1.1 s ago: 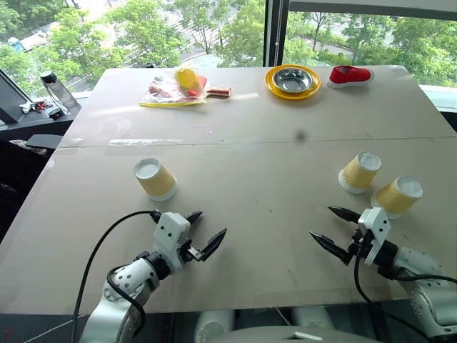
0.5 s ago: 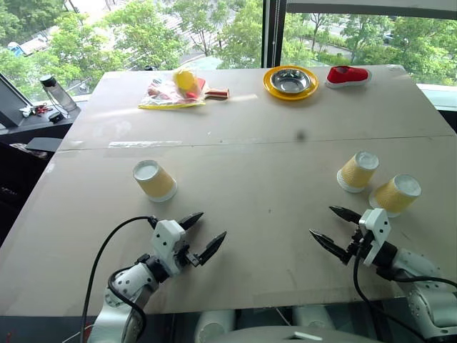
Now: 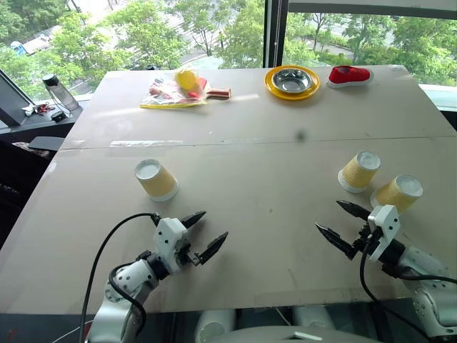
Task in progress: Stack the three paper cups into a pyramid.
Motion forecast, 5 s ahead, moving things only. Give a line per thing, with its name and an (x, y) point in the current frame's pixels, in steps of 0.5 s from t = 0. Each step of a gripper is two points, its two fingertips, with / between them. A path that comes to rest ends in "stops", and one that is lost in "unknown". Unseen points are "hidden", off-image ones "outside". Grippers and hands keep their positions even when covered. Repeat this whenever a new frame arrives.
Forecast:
yellow paper cup: (359, 172) (357, 170) (354, 166) (351, 163) (273, 152) (250, 152) (253, 156) stops
left gripper: (206, 212)/(228, 232) (221, 189)/(241, 213) (233, 173)/(251, 202) (246, 157)/(261, 191) (212, 163)/(237, 185) (203, 166)/(231, 185) (231, 152)/(255, 179) (260, 155)/(277, 187) (283, 157)/(295, 194) (283, 156)/(297, 194) (279, 159)/(293, 197)
right gripper: (336, 201)/(315, 223) (351, 176)/(330, 195) (357, 159)/(337, 173) (363, 142)/(343, 150) (278, 131)/(263, 144) (261, 126)/(245, 142) (325, 109)/(293, 126) (374, 148)/(347, 151) (412, 179)/(389, 172) (409, 179)/(383, 176) (407, 178)/(384, 178)

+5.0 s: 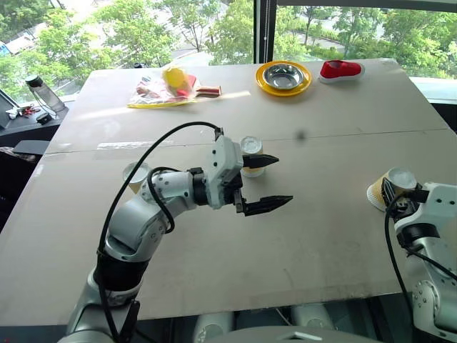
yellow paper cup: (391, 190) (321, 168) (278, 156) stops
yellow paper cup: (155, 180) (155, 180) (155, 180) (155, 180) (155, 180) (155, 180) (155, 179) (167, 163) (227, 102) (268, 112) (267, 124)
left gripper: (279, 159)/(293, 197) (243, 164)/(267, 189) (214, 166)/(245, 183) (191, 172)/(225, 184) (168, 177)/(205, 186) (130, 192)/(170, 191) (128, 182)/(164, 179) (146, 154)/(176, 151) (210, 86)/(240, 94) (259, 90)/(282, 106) (260, 104)/(282, 120)
right gripper: (407, 178)/(384, 178) (334, 155)/(312, 161) (293, 147)/(272, 158) (303, 158)/(282, 174) (313, 169)/(291, 189) (300, 182)/(288, 216) (300, 174)/(287, 212) (304, 167)/(289, 203) (330, 154)/(308, 185) (351, 157)/(321, 183) (353, 152)/(322, 177)

